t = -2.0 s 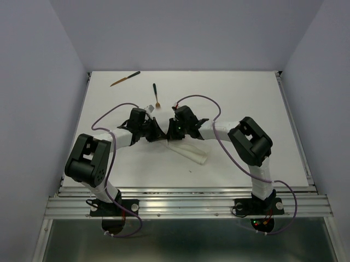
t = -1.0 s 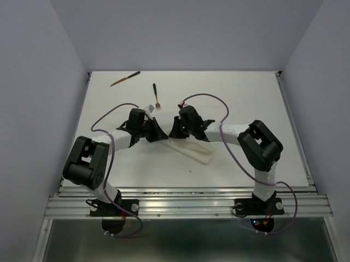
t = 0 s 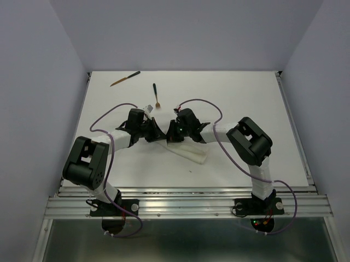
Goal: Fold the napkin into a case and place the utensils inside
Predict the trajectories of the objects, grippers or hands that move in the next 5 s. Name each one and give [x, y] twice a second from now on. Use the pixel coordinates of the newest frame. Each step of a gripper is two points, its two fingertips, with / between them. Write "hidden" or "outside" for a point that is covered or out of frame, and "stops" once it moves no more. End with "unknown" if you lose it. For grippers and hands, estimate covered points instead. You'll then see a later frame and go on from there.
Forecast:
robot's left gripper: [167, 137]/[167, 137] [167, 137]/[167, 137] [167, 136]/[167, 136] [167, 138]/[167, 138] [167, 136]/[169, 135] [165, 133]/[165, 133] [163, 135]/[163, 135] [165, 138]/[165, 138] [167, 136]/[167, 136] [174, 129]/[174, 129] [178, 121]/[178, 121]
robot's right gripper: [162, 141]/[162, 141] [167, 139]/[167, 139] [171, 136]/[171, 136] [172, 142]/[172, 142] [171, 142]/[171, 142] [171, 142]/[171, 142] [171, 142]/[171, 142] [171, 142]/[171, 142] [171, 141]/[171, 141] [180, 133]/[182, 133] [193, 138]/[198, 138]

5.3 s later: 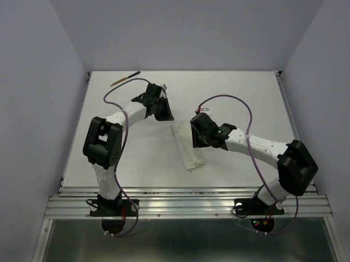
robot's left gripper: [173, 119]/[174, 119] [170, 126]/[171, 125] [173, 125]/[177, 125] [177, 126]/[180, 126] [176, 126]/[179, 127] [177, 127]/[180, 127] [179, 127]/[181, 127] [178, 126]/[181, 126] [181, 128]/[183, 129] [180, 127]/[181, 128] [180, 129]/[180, 129]
robot's right gripper: [194, 142]/[200, 142] [189, 135]/[191, 135] [184, 131]/[184, 131] stops

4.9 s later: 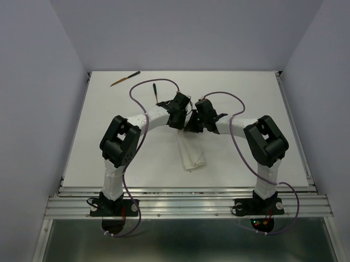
robot's right gripper: [184, 129]/[184, 129] [183, 127]/[183, 127] [182, 127]/[182, 127] [181, 125]/[181, 125] [182, 126]/[182, 126] [181, 124]/[181, 124] stops

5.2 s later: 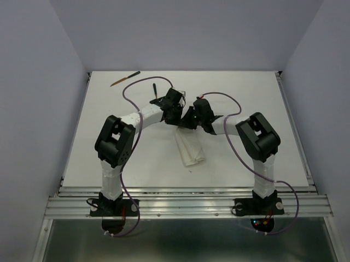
robot's left gripper: [179, 125]/[179, 125] [179, 123]/[179, 123] [179, 123]/[179, 123] [179, 123]/[179, 123] [180, 123]/[180, 123] [176, 122]/[181, 122] [168, 116]/[168, 116] [175, 124]/[175, 124] [176, 125]/[176, 125] [175, 125]/[175, 125] [174, 121]/[174, 121]
robot's right gripper: [178, 122]/[178, 122] [178, 121]/[178, 121] [182, 119]/[182, 119] [182, 122]/[182, 122] [178, 125]/[178, 125] [178, 125]/[178, 125] [178, 125]/[178, 125] [178, 125]/[178, 125] [178, 125]/[178, 125] [180, 125]/[180, 125] [188, 128]/[193, 129]

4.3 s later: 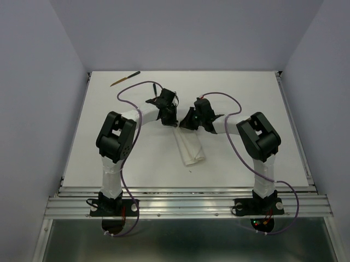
robot's left gripper: [176, 125]/[176, 125] [175, 119]/[175, 119] [174, 137]/[174, 137] [179, 142]/[179, 142] [179, 146]/[179, 146] [180, 146]/[180, 146] [180, 147]/[180, 147] [181, 146]/[181, 146] [181, 146]/[181, 146] [182, 147]/[182, 147] [176, 145]/[176, 145]
robot's right gripper: [179, 125]/[179, 125] [183, 121]/[185, 122] [191, 135]/[198, 135] [191, 147]/[198, 145] [189, 148]/[196, 145] [189, 152]/[195, 149] [193, 150]/[193, 150] [190, 148]/[190, 148] [186, 147]/[186, 147] [183, 150]/[183, 150] [183, 154]/[185, 153]

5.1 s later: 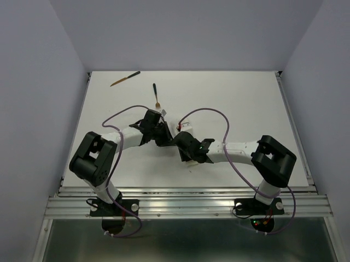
robot's left gripper: [176, 144]/[176, 144] [180, 134]/[180, 134] [181, 135]/[181, 135] [181, 147]/[181, 147] [182, 147]/[182, 147] [182, 147]/[182, 147] [182, 147]/[182, 147] [183, 147]/[183, 147] [179, 140]/[179, 140] [183, 128]/[183, 128] [181, 135]/[181, 135]
robot's right gripper: [182, 154]/[186, 153] [181, 147]/[191, 145] [188, 148]/[195, 147] [187, 151]/[194, 149] [192, 151]/[192, 151] [190, 149]/[190, 149] [188, 150]/[188, 150] [185, 151]/[185, 151] [187, 154]/[187, 154] [187, 155]/[187, 155] [184, 154]/[192, 151]

